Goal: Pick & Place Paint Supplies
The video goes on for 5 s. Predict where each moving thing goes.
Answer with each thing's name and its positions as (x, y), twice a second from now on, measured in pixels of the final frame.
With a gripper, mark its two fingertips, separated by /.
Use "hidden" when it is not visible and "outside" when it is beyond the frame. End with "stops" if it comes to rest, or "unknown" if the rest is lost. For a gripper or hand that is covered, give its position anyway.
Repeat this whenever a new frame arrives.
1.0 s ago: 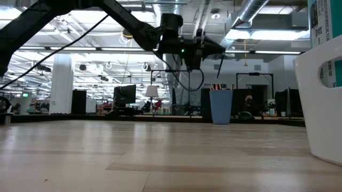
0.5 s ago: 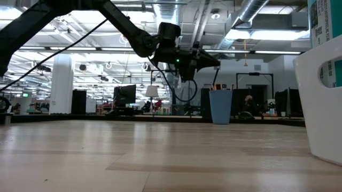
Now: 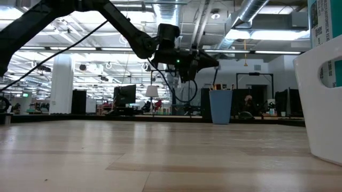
thin black paintbrush: (216, 73) (220, 97) (221, 101) stops
robot's left gripper: (219, 62)/(219, 61) (217, 63)/(217, 61) (199, 14)/(199, 12) outside outside (101, 14)/(101, 14) (99, 4)/(99, 4) (89, 4)/(89, 4) (90, 24)/(90, 24) (91, 42)/(91, 42) (91, 46)/(91, 46)
robot's right gripper: outside outside outside outside outside outside outside outside (275, 13)/(275, 13) (270, 23)/(270, 23) (264, 42)/(264, 42)

